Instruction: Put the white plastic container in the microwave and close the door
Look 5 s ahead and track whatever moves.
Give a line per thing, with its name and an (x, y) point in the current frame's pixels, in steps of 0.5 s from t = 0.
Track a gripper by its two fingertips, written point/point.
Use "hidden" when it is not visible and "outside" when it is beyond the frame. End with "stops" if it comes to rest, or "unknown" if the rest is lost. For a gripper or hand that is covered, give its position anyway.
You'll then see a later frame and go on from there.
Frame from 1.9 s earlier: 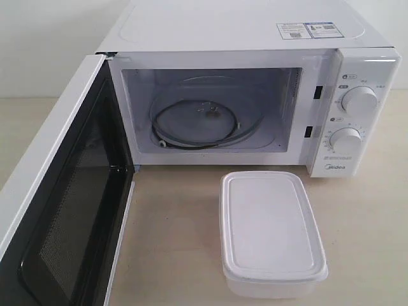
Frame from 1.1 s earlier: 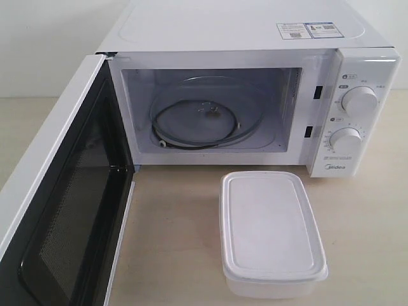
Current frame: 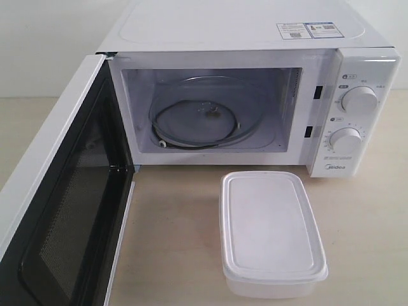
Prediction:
white plastic container: (272, 233) (272, 233) (272, 233) (272, 233) (272, 233) (264, 234) (252, 236) (243, 238) stops
robot's right gripper: outside outside outside (352, 156)/(352, 156) (343, 223)/(343, 223) (295, 228)/(295, 228) (319, 199)/(320, 199) (316, 191)/(316, 191) (322, 211)/(323, 211) (295, 189)/(295, 189) (282, 201)/(298, 209)

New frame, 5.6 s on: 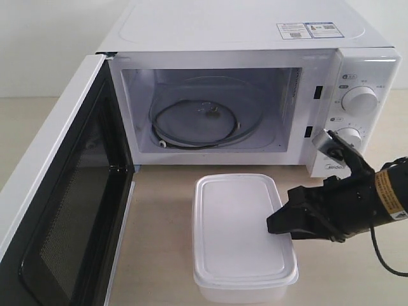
white plastic container: (243, 238) (234, 239) (224, 210) (212, 172) (201, 134) (203, 113) (198, 102) (190, 106) stops
robot's right gripper: (265, 224)/(286, 231) (267, 224)/(271, 226) (263, 198)/(267, 200) (230, 166)/(235, 168) (233, 136)/(236, 141) (253, 135)/(253, 141) (214, 107)/(215, 112) (217, 112)/(218, 114) (172, 131)/(172, 131) (164, 131)/(164, 131) (156, 169)/(156, 169)

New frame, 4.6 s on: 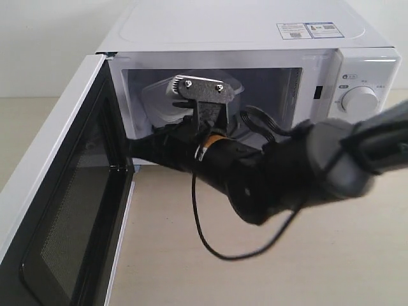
robot's right gripper: (159, 136)/(159, 136) (154, 162)/(154, 162) (154, 160)/(154, 160) (180, 167)/(181, 167) (362, 135)/(362, 135) outside outside outside outside stops

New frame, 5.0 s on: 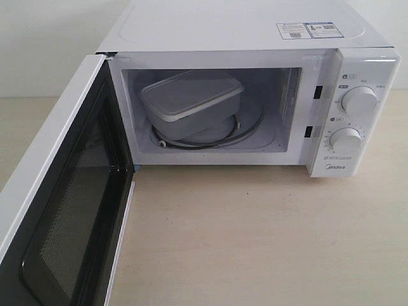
white microwave door: (69, 204) (69, 204) (69, 204) (69, 204) (69, 204) (70, 204) (140, 176) (209, 149) (221, 137) (219, 129) (219, 128)
robot's left gripper: outside outside outside outside outside (22, 176)/(24, 177) (99, 159)/(100, 159) (162, 104)/(164, 104) (125, 68)/(127, 69) (86, 82)/(88, 83) (34, 98)/(36, 100)

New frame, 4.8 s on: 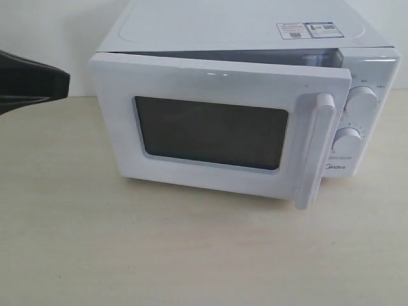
white microwave door: (219, 128) (219, 128) (219, 128) (219, 128) (218, 124) (216, 119) (216, 119) (218, 123) (219, 130) (220, 132) (219, 126)
robot's left gripper: (67, 82)/(69, 83) (22, 119)/(25, 121) (22, 114)/(24, 116) (24, 121)/(26, 123) (23, 118)/(26, 119) (23, 118)/(26, 119) (23, 113)/(25, 114) stops
robot's right gripper: outside outside (217, 93)/(217, 93) (255, 93)/(256, 93) (290, 77)/(291, 77) (305, 78)/(305, 78) (298, 83)/(298, 83) (292, 54)/(292, 54) (306, 8)/(307, 8) (282, 94)/(283, 94) (275, 99)/(276, 99)

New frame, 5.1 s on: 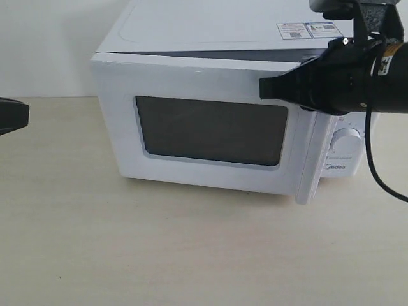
white microwave door: (218, 124) (216, 119) (216, 118) (215, 117) stops
robot's right gripper: (281, 87)/(282, 87) (289, 83)/(290, 83) (291, 96)/(291, 96) (289, 89)/(290, 89) (293, 85)/(294, 85) (297, 80)/(297, 80) (297, 92)/(297, 92) (352, 50)/(353, 50) outside outside outside

